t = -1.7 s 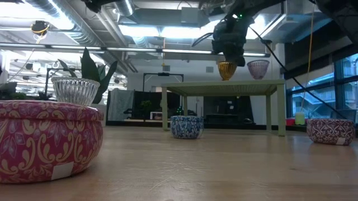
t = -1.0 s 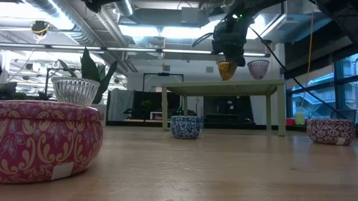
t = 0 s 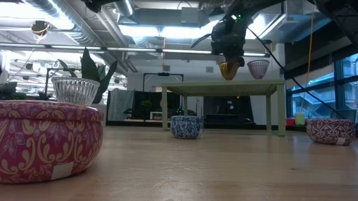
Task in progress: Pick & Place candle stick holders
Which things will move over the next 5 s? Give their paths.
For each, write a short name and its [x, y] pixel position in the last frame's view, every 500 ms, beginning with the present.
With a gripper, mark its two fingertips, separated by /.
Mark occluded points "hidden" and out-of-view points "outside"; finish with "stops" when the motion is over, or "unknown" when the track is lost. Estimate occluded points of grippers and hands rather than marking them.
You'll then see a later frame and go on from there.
clear glass candle holder: [76, 109] [76, 109] [76, 109] [76, 109] [76, 109] [76, 109] [76, 109] [76, 109] [76, 109] [74, 109] [86, 97]
robot's left gripper: outside outside outside outside outside outside outside [110, 46]/[108, 42] [93, 81]/[90, 79] [81, 95]/[77, 95] [85, 96]/[84, 96]
robot's right gripper: [230, 73]/[232, 77] [232, 70]/[234, 74] [222, 47]/[224, 51] [219, 16]/[219, 23] outside outside/[256, 5] [279, 15]/[265, 27] [305, 18]/[285, 29] stops

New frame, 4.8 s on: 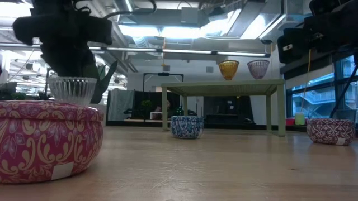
clear glass candle holder: [73, 109] [106, 80] [139, 52] [169, 35] [188, 39] [194, 59] [196, 66] [195, 68] [193, 70] [192, 70] [195, 61]
robot's left gripper: [82, 99]/[80, 99] [91, 94]/[91, 94] [137, 55]/[137, 54] [168, 23]/[168, 23] [181, 38]/[181, 38] [188, 60]/[189, 60] [191, 66]/[192, 66] [190, 68]/[191, 68] [187, 70]/[188, 70] [187, 70]/[189, 69] [190, 65]/[192, 64]
robot's right gripper: [308, 18]/[287, 29] [301, 18]/[283, 29] [279, 29]/[268, 38] [278, 31]/[268, 40] [278, 31]/[268, 40] [279, 34]/[268, 43] [279, 39]/[269, 49] [272, 38]/[264, 47] stops

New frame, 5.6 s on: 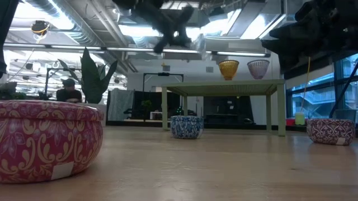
clear glass candle holder: [200, 47] [198, 50] [197, 66] [195, 71] [198, 72] [202, 73] [205, 75] [209, 75] [199, 63] [192, 61] [184, 60]
robot's left gripper: [193, 46]/[194, 45] [194, 54]/[195, 53] [191, 65]/[192, 65] [190, 70]/[191, 69] [190, 70]/[192, 69] [195, 68]/[197, 67] [198, 81]/[200, 80] [201, 80]/[202, 80] [188, 63]/[189, 63] [185, 57]/[186, 56] [178, 57]/[179, 56]
robot's right gripper: [271, 32]/[264, 42] [271, 31]/[264, 41] [271, 36]/[264, 46] [271, 36]/[264, 46] [271, 36]/[264, 46] [271, 36]/[264, 46] [271, 37]/[264, 47] [272, 37]/[264, 47] [272, 38]/[265, 48] [266, 39]/[262, 48] [266, 39]/[262, 48]

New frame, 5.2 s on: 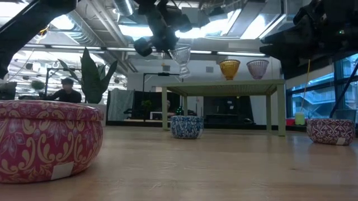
clear glass candle holder: [181, 60] [186, 62] [190, 65] [187, 56] [181, 38] [186, 44] [189, 84] [179, 85] [177, 98] [177, 103] [180, 104]
robot's left gripper: [172, 57]/[174, 56] [176, 60]/[178, 59] [176, 65]/[179, 63] [176, 63]/[177, 62] [168, 32]/[169, 31] [174, 51]/[175, 50] [177, 80]/[177, 79] [162, 67]/[162, 65] [156, 89]/[157, 88] [156, 97]/[158, 93] [154, 97]/[157, 92]
robot's right gripper: [267, 39]/[262, 48] [267, 40]/[262, 49] [267, 40]/[262, 49] [267, 40]/[262, 50] [267, 40]/[262, 49] [275, 7]/[265, 20] [281, 3]/[269, 15] outside/[267, 11] stops

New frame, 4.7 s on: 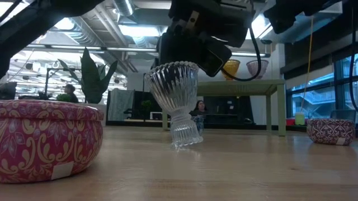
clear glass candle holder: [177, 103] [183, 104] [184, 105] [183, 106] [183, 106] [183, 106] [183, 106] [183, 106] [183, 106] [183, 106] [188, 88]
robot's left gripper: [156, 97]/[158, 92] [161, 98]/[163, 93] [166, 100]/[170, 92] [173, 72]/[174, 63] [172, 43]/[171, 39] outside outside [173, 44]/[175, 32] [178, 71]/[181, 63] [175, 85]/[179, 79] [170, 98]/[175, 92]
robot's right gripper: [279, 0]/[267, 12] [279, 0]/[267, 12] [279, 0]/[267, 12] [279, 0]/[267, 12] outside/[261, 9] outside outside/[264, 3] stops

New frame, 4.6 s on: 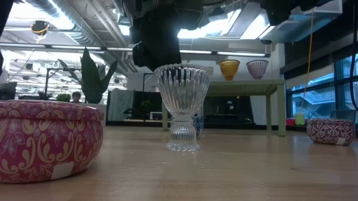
clear glass candle holder: [183, 106] [189, 83] [196, 61] [202, 39] [200, 45] [195, 52] [184, 63] [181, 68] stops
robot's left gripper: [176, 87]/[179, 81] [167, 105]/[171, 99] [173, 98]/[174, 97] [198, 44]/[200, 42] [197, 49]/[198, 48] [192, 54]/[193, 53] [179, 64]/[180, 64] [177, 69]/[178, 69] [177, 70]/[179, 68] [177, 70]/[179, 68] [178, 74]/[182, 71]
robot's right gripper: outside/[263, 2] outside/[263, 2] outside/[263, 2] outside/[263, 3] [280, 1]/[267, 12] stops

